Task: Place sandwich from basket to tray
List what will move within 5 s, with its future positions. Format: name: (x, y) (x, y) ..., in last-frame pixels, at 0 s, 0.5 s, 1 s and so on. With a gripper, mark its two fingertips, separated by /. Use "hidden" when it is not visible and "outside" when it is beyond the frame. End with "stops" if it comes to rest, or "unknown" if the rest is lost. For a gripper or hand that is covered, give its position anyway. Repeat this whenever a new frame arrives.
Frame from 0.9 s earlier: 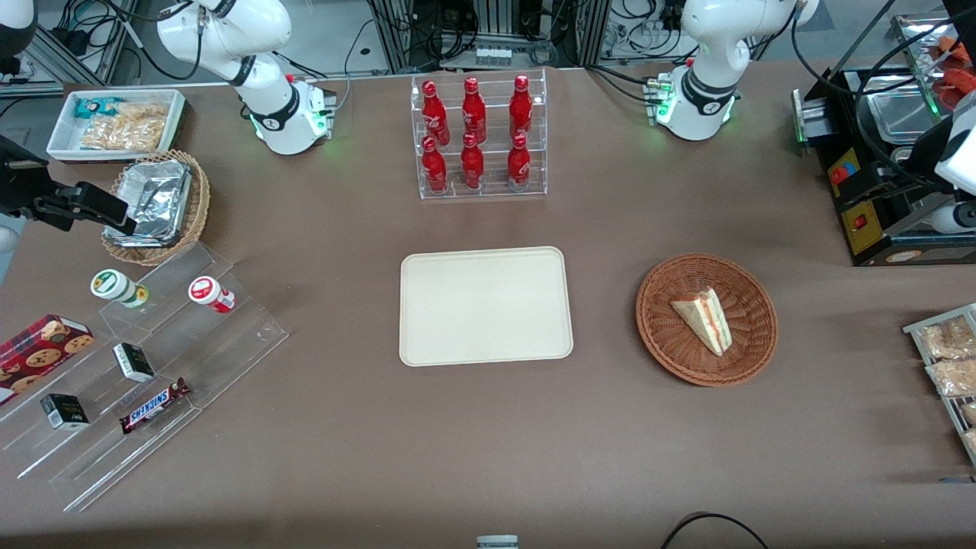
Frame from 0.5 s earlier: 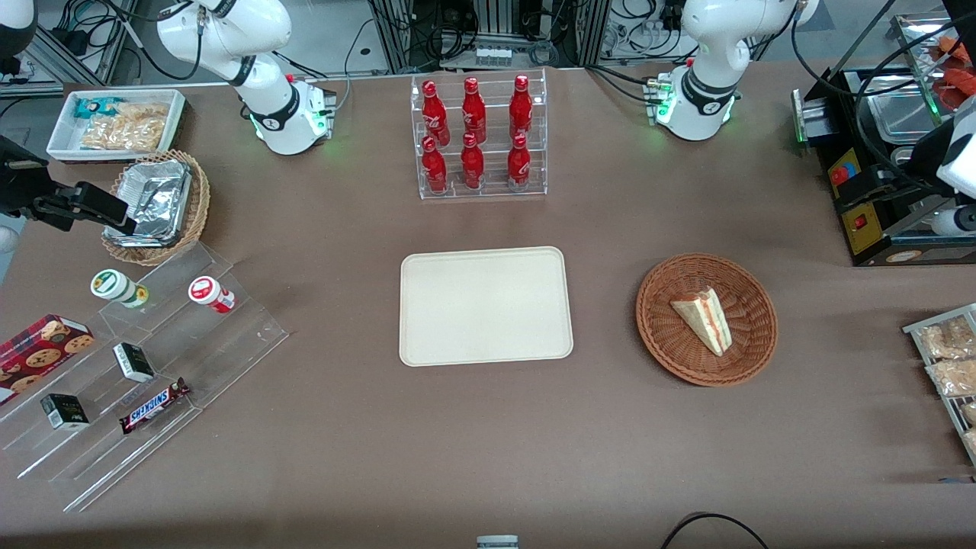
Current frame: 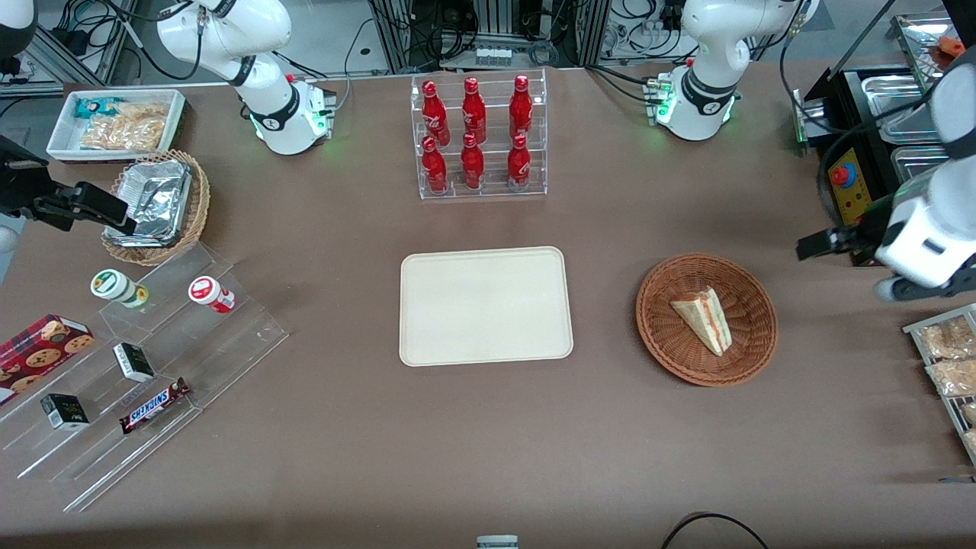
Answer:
triangular sandwich: (703, 319) (703, 319) (703, 319) (703, 319) (703, 319) (703, 319) (707, 316) (724, 303) (686, 300) (595, 304) (510, 308)
gripper: (801, 254)/(857, 244) (760, 287)/(806, 271) (717, 310)/(752, 286) (706, 313)/(736, 287) (697, 309)/(727, 284) (691, 316)/(720, 291) (689, 318)/(708, 302) (708, 300)/(718, 292) (687, 285)/(700, 278) (569, 287)/(582, 283) (499, 287)/(513, 286)

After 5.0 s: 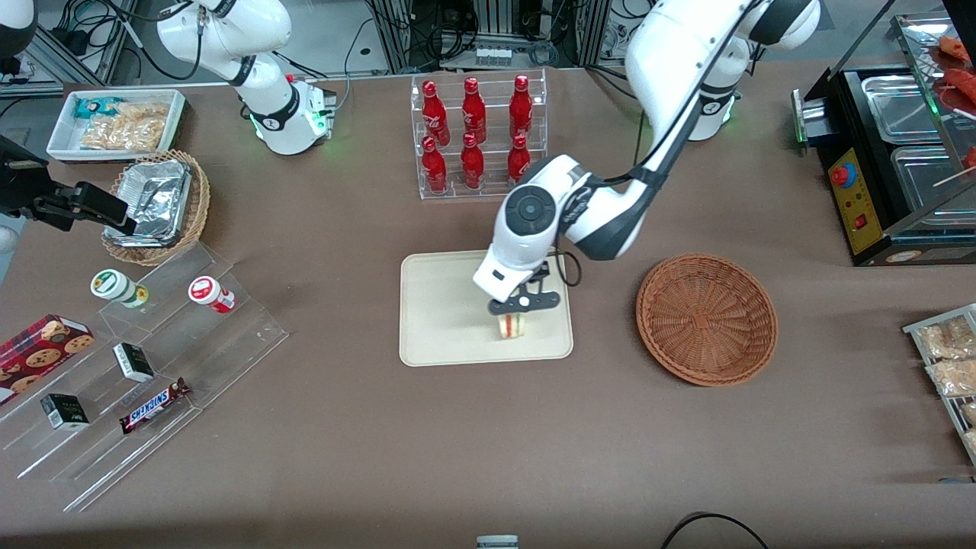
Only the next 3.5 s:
triangular sandwich: (511, 308) (502, 306) (494, 303) (485, 300) stops
gripper: (502, 288)/(516, 286) (488, 284)/(503, 283) (475, 287)/(495, 286) (475, 284)/(517, 279) (575, 268)/(623, 252) (703, 245)/(758, 231) (800, 221)/(857, 213) (833, 224)/(895, 217)

